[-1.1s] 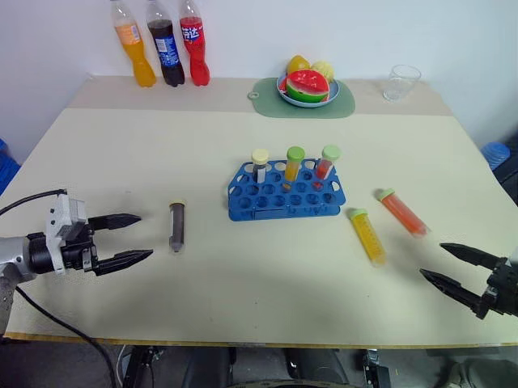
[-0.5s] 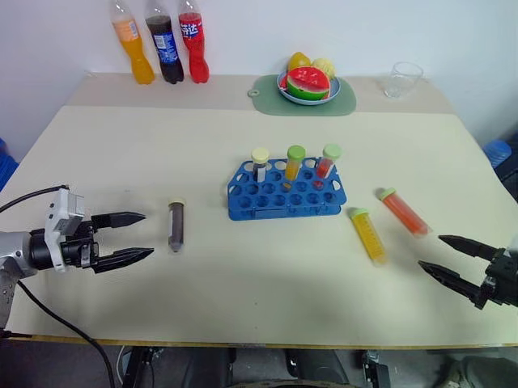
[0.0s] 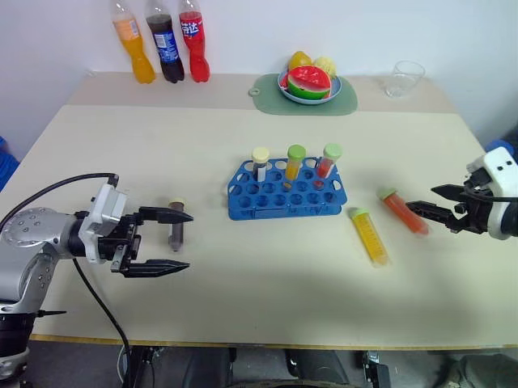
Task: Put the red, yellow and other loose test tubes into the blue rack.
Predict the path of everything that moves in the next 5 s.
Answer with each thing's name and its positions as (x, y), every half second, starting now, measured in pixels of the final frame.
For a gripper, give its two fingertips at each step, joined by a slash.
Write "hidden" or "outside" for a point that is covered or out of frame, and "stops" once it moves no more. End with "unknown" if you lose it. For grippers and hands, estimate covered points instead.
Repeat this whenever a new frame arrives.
red test tube with green cap: (403, 213) (404, 212) (406, 211) (391, 206) (341, 177) (331, 176) (329, 186) stops
yellow test tube with green cap: (368, 237) (368, 237) (368, 237) (368, 237) (368, 237) (368, 237) (368, 237) (367, 236) (366, 235) (358, 230) (324, 206)
left gripper: (193, 219)/(190, 264) (202, 227)/(199, 275) (201, 234)/(200, 283) (200, 229)/(202, 276) (199, 216)/(202, 262) (198, 215)/(202, 259) (200, 210)/(205, 255) (205, 216)/(209, 262) (211, 222)/(212, 269) (215, 224)/(217, 270) (211, 211)/(224, 246)
right gripper: (405, 204)/(431, 189) (390, 200)/(411, 190) (388, 206)/(404, 194) (373, 202)/(388, 189) (329, 167)/(351, 159) (319, 166)/(341, 161) (308, 182)/(342, 170) (323, 199)/(351, 189) (338, 217)/(359, 207) (344, 227)/(360, 218) (311, 208)/(328, 195)

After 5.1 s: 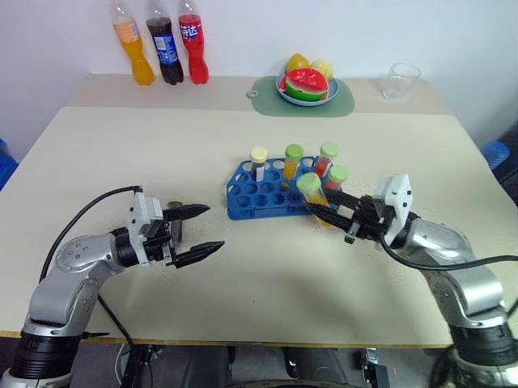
yellow test tube with green cap: (317, 201) (299, 181) (295, 181) (297, 188) (298, 189) (301, 190) (303, 190) (306, 191) (307, 191) (304, 189) (303, 188)
dark test tube with cream cap: (176, 225) (176, 225) (176, 225) (176, 225) (177, 224) (179, 223) (189, 208) (212, 172) (241, 158) (271, 175) (274, 180)
left gripper: (210, 208)/(225, 242) (207, 206)/(224, 238) (201, 198)/(221, 228) (193, 185)/(217, 210) (178, 187)/(205, 199) (175, 201)/(197, 202) (183, 194)/(204, 192) (211, 155)/(224, 156) (242, 139)/(251, 145) (272, 156)/(283, 168) (278, 164)/(290, 179)
right gripper: (304, 204)/(322, 190) (286, 178)/(305, 168) (279, 180)/(302, 167) (276, 191)/(307, 169) (296, 218)/(315, 184) (316, 246)/(323, 206) (320, 255)/(324, 213) (313, 246)/(321, 207) (309, 238)/(323, 201) (309, 232)/(332, 197) (308, 230)/(330, 195)

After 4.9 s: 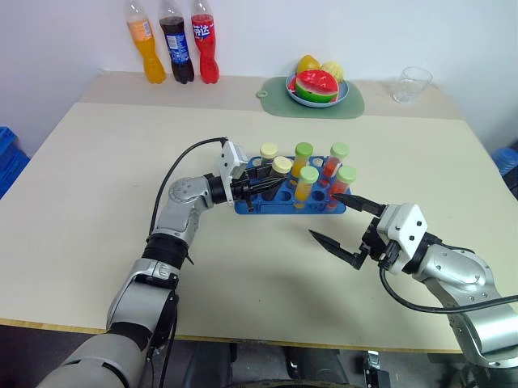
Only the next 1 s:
dark test tube with cream cap: (274, 180) (269, 184) (263, 187)
left gripper: (277, 164)/(287, 179) (236, 177)/(252, 196) (194, 190)/(215, 214)
right gripper: (308, 230)/(330, 195) (331, 236)/(356, 207) (354, 242)/(381, 219)

